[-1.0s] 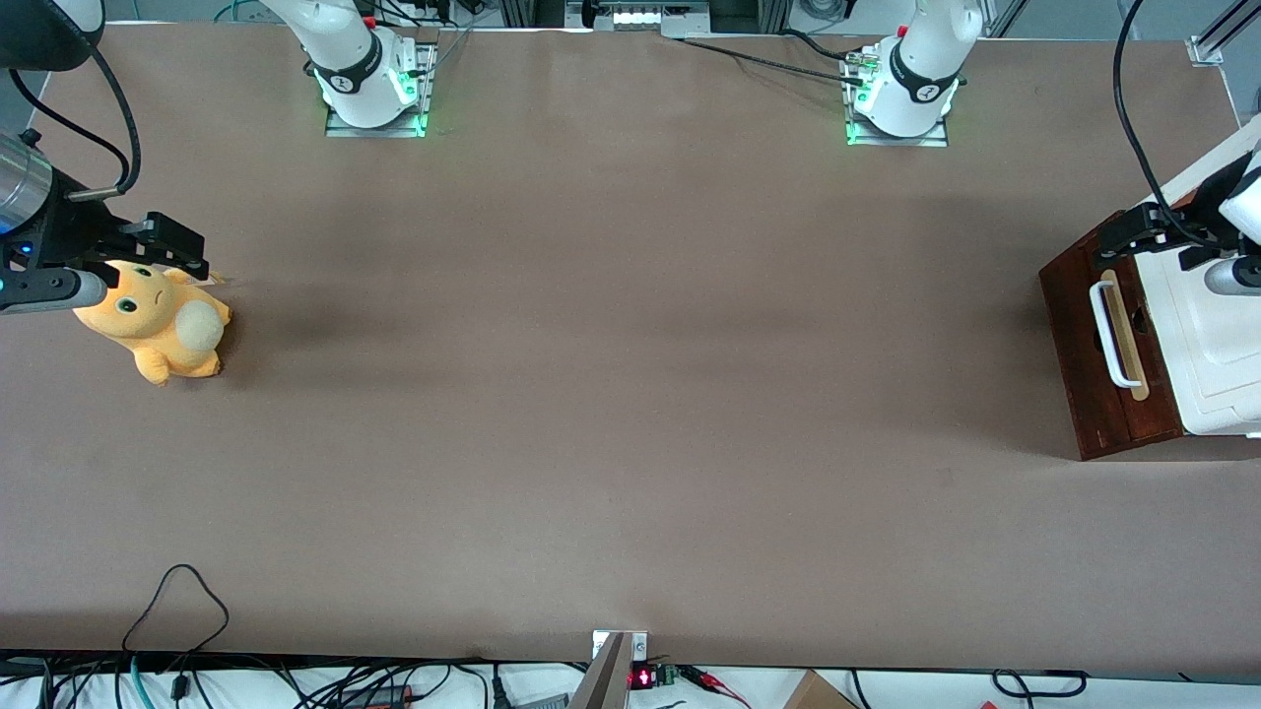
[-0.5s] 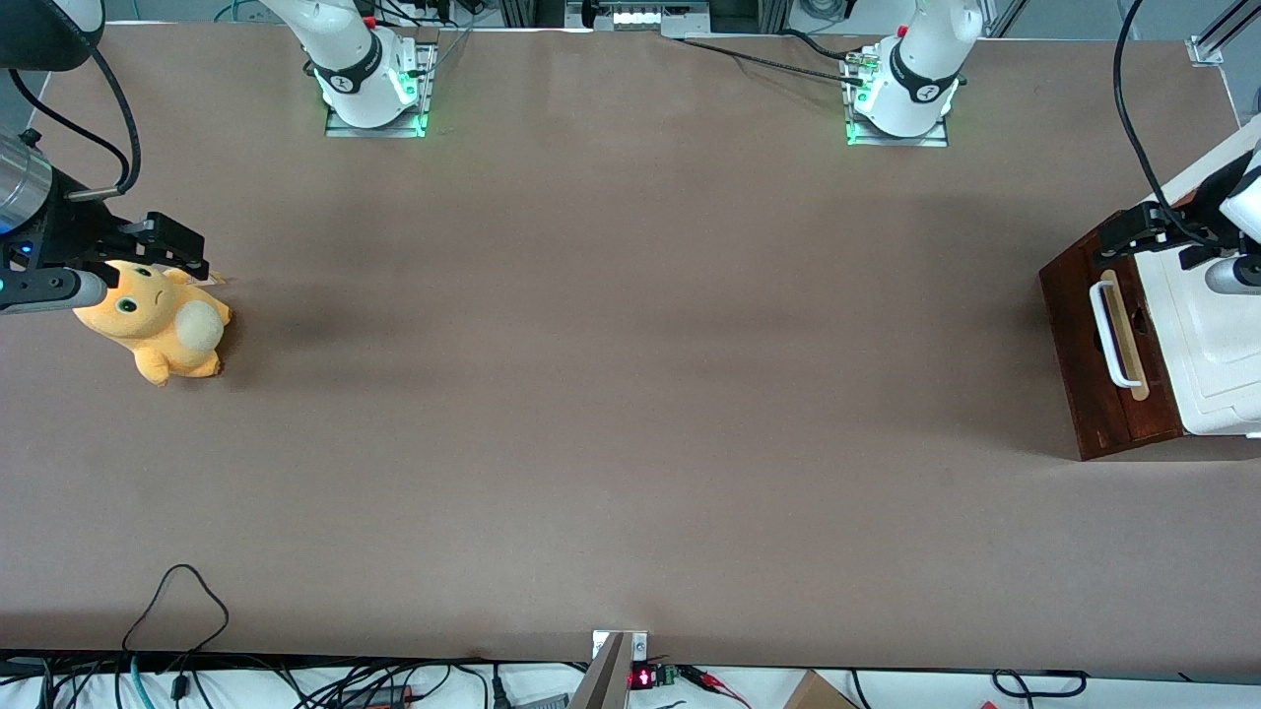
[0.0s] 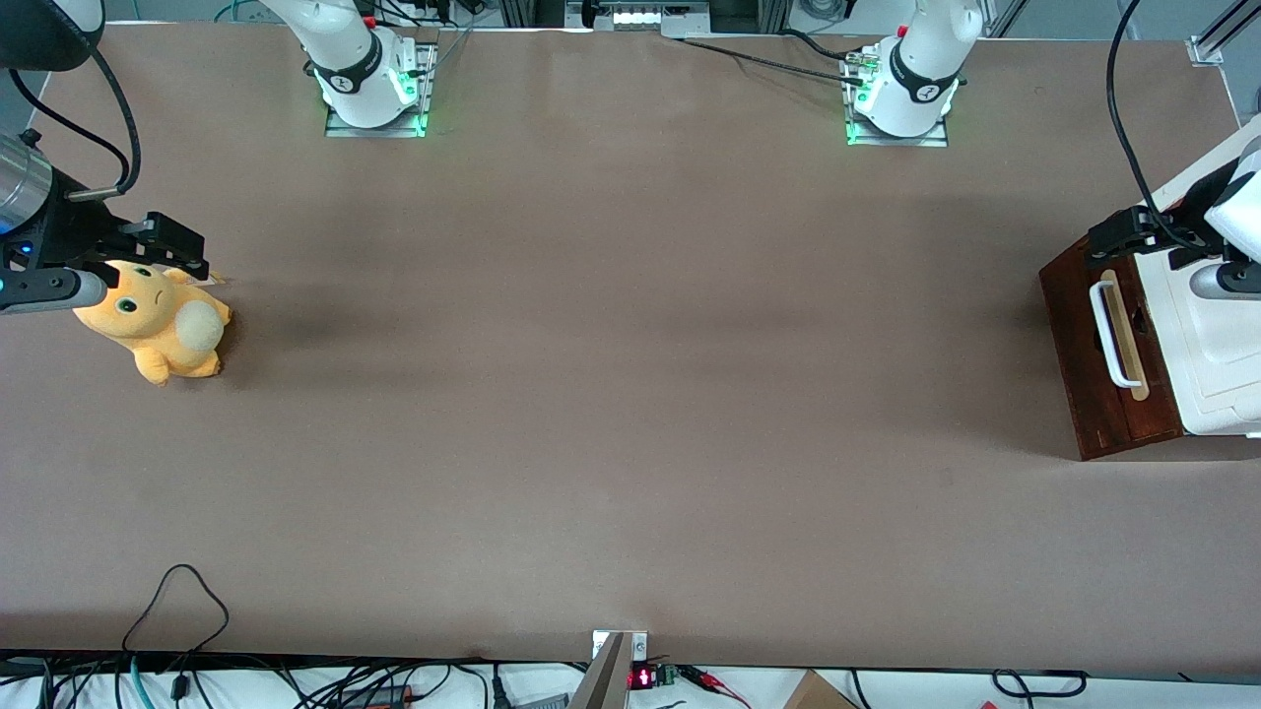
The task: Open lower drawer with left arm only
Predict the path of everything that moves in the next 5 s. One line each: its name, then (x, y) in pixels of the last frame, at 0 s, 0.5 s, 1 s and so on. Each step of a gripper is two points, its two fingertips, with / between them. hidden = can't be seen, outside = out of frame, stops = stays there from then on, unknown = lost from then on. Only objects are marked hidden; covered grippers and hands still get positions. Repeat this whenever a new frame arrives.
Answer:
gripper: (1089, 261)/(1168, 262) (1059, 272)/(1149, 265) (1037, 294)/(1113, 271) (1041, 292)/(1106, 274) (1048, 307)/(1110, 298) (1061, 312)/(1107, 299) (1087, 325)/(1126, 314) (1099, 330)/(1129, 322) (1115, 334)/(1140, 328) stops

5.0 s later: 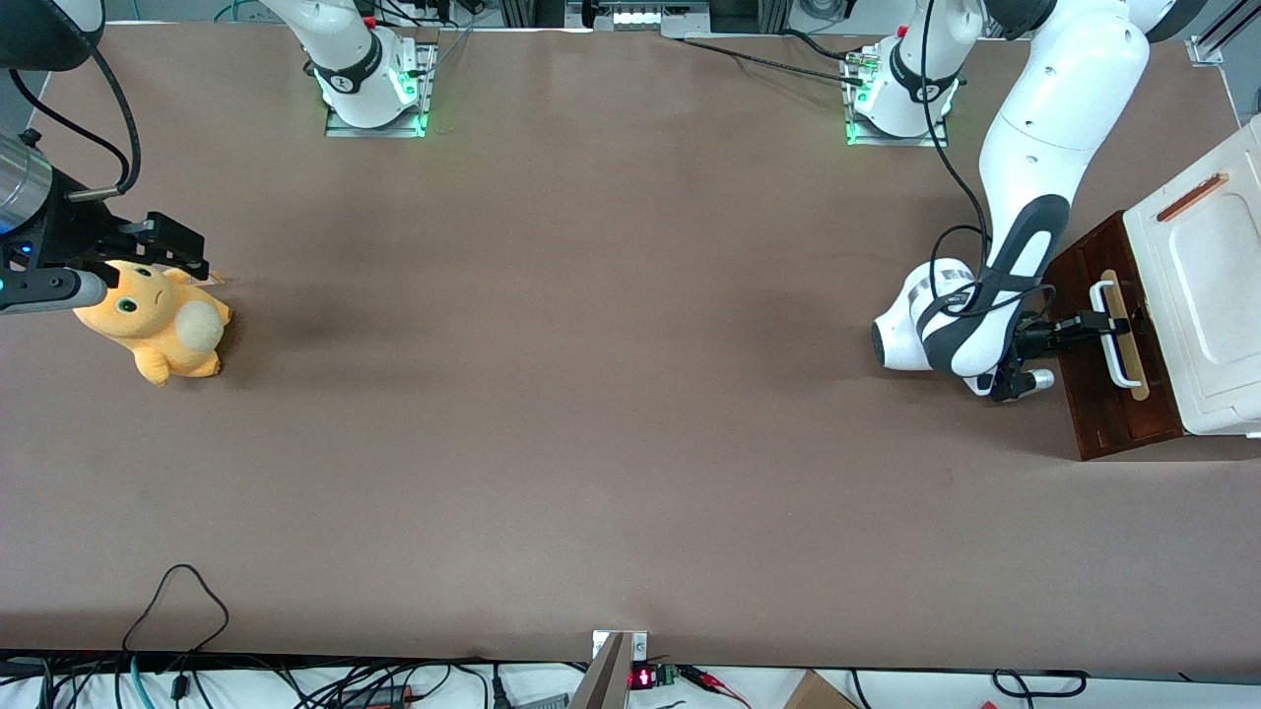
lower wooden drawer with white handle: (1190, 333) (1190, 333) (1188, 333) (1158, 333) (1127, 333) (1105, 333) stops
gripper: (1114, 333)/(1132, 325) (1120, 333)/(1131, 328) (1123, 332)/(1130, 328) (1114, 334)/(1122, 330) (1067, 338)/(1074, 334) (1026, 337)/(1038, 331) (993, 337)/(1030, 318) (964, 343)/(1021, 323) (969, 303)/(1045, 289) (1021, 278)/(1094, 274) (1022, 278)/(1096, 278)

